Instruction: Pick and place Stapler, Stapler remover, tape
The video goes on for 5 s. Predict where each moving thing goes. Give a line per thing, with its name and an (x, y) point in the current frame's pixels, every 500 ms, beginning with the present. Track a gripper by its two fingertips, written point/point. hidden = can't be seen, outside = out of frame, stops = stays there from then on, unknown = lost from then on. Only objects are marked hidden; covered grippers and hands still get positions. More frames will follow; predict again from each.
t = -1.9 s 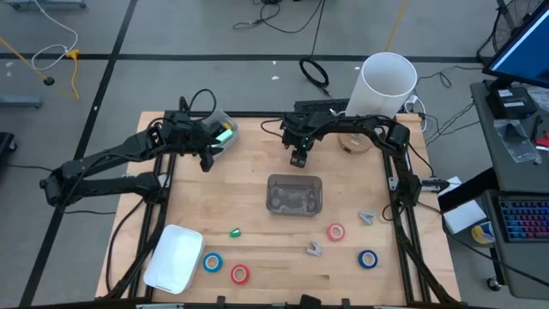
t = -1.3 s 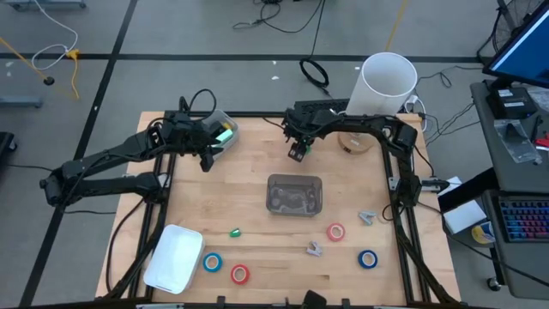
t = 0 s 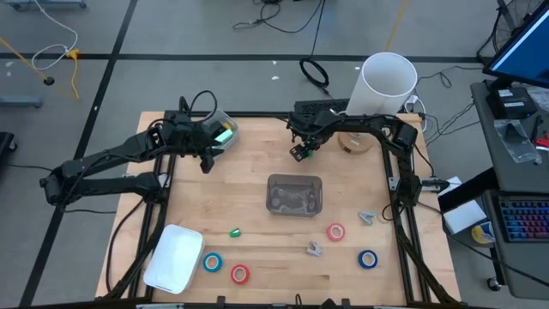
small green stapler: (310, 152) (310, 152) (310, 152) (306, 153) (299, 152) (278, 145) (257, 139) (253, 138) (251, 142) (248, 145) (245, 146)
robot's left gripper: (222, 143)/(225, 150) (222, 143)/(225, 150) (222, 143)/(225, 150) (222, 143)/(225, 150) (223, 146)/(225, 152) (229, 148)/(231, 154) (242, 144)/(243, 150) (248, 144)/(249, 152) (250, 141)/(249, 149) (252, 145)/(251, 154) (254, 146)/(254, 153)
robot's right gripper: (305, 154)/(315, 147) (304, 155)/(315, 150) (305, 154)/(314, 151) (308, 153)/(312, 152) (294, 152)/(297, 152) (263, 125)/(265, 124) (252, 131)/(253, 130) (252, 133)/(253, 132) (249, 138)/(250, 137) (247, 139)/(248, 138) (246, 142)/(247, 141)

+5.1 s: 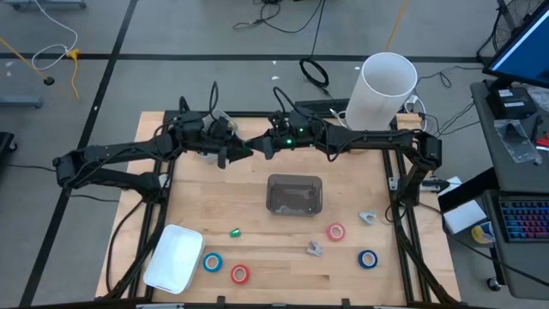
small green stapler: (244, 146) (244, 146) (246, 156) hidden hidden hidden hidden hidden (219, 133) stops
robot's left gripper: (254, 147)/(254, 152) (254, 149)/(253, 151) (248, 162)/(248, 164) (216, 132)/(219, 133) (224, 130)/(226, 132) (224, 128)/(227, 130) (224, 127)/(228, 130) (222, 145)/(225, 148) (221, 180)/(221, 186) (233, 200)/(233, 206) (238, 214)/(239, 220)
robot's right gripper: (246, 143)/(247, 142) (246, 143)/(247, 141) (246, 142)/(248, 140) (246, 141)/(249, 138) (246, 140)/(249, 137) (246, 140)/(249, 137) (246, 140)/(249, 137) (252, 161)/(254, 157) (259, 169)/(261, 163) (292, 172)/(292, 164) (320, 174)/(320, 167)

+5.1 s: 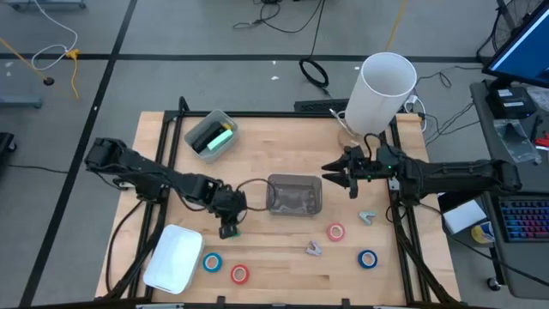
robot's left gripper: (238, 217)/(238, 223) (232, 228)/(233, 234) (233, 226)/(235, 236) (233, 224)/(235, 236) (234, 228)/(236, 241) (233, 228)/(235, 237) (236, 223)/(236, 226) (230, 160)/(233, 164) (222, 121)/(225, 124) (229, 126)/(231, 129) (228, 127)/(231, 130)

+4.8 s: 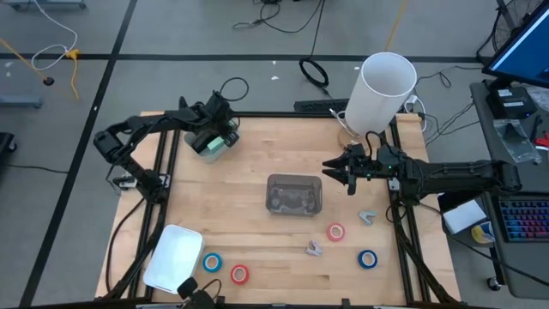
robot's left gripper: (229, 127)/(231, 130) (229, 128)/(231, 131) (227, 127)/(230, 131) (223, 119)/(231, 126) (225, 120)/(232, 128) (218, 129)/(225, 136) (224, 142)/(227, 150) (227, 146)/(230, 155) (220, 151)/(223, 159) stops
robot's right gripper: (322, 170)/(322, 164) (322, 170)/(322, 164) (322, 170)/(322, 164) (322, 170)/(322, 164) (322, 170)/(322, 165) (322, 170)/(322, 165) (322, 171)/(322, 166) (326, 189)/(324, 183) (340, 213)/(340, 206) (347, 228)/(349, 221) (342, 227)/(345, 220)

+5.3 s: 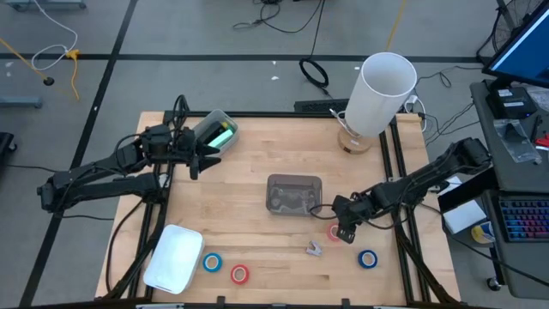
pink tape roll: (335, 232) (335, 232) (335, 232) (337, 232) (328, 218) (311, 194) (288, 177) (271, 169) (268, 165) stops
robot's left gripper: (220, 150)/(222, 159) (220, 150)/(222, 159) (220, 150)/(222, 159) (220, 151)/(222, 159) (220, 152)/(222, 159) (231, 152)/(230, 161) (252, 160)/(249, 170) (261, 164)/(258, 175) (265, 164)/(263, 174) (273, 166)/(271, 175) (276, 171)/(274, 178)
robot's right gripper: (338, 228)/(341, 221) (338, 230)/(341, 224) (337, 231)/(340, 225) (341, 229)/(343, 225) (338, 232)/(338, 231) (310, 190)/(310, 189) (286, 169)/(286, 168) (272, 163)/(272, 161) (269, 158)/(270, 157) stops

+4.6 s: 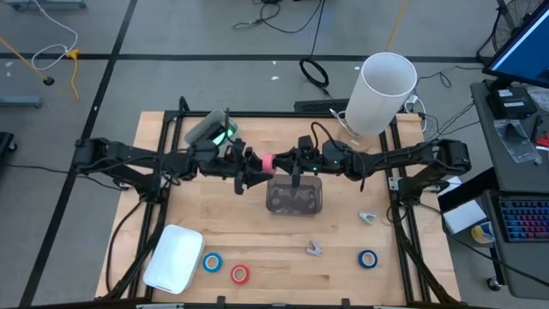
pink tape roll: (268, 164) (268, 166) (255, 173) (230, 195) (191, 227) (173, 239) hidden hidden hidden hidden hidden
robot's left gripper: (275, 167)/(274, 176) (275, 173)/(274, 178) (270, 183)/(270, 185) (238, 198)/(238, 199) (186, 235)/(187, 236) (182, 245)/(183, 246) (179, 249)/(180, 250) (176, 247)/(178, 249) (178, 243)/(182, 248) (177, 244)/(184, 251) (202, 245)/(208, 251)
robot's right gripper: (270, 158)/(270, 157) (270, 159)/(270, 158) (269, 171)/(270, 166) (273, 186)/(272, 180) (273, 181)/(272, 175) stops

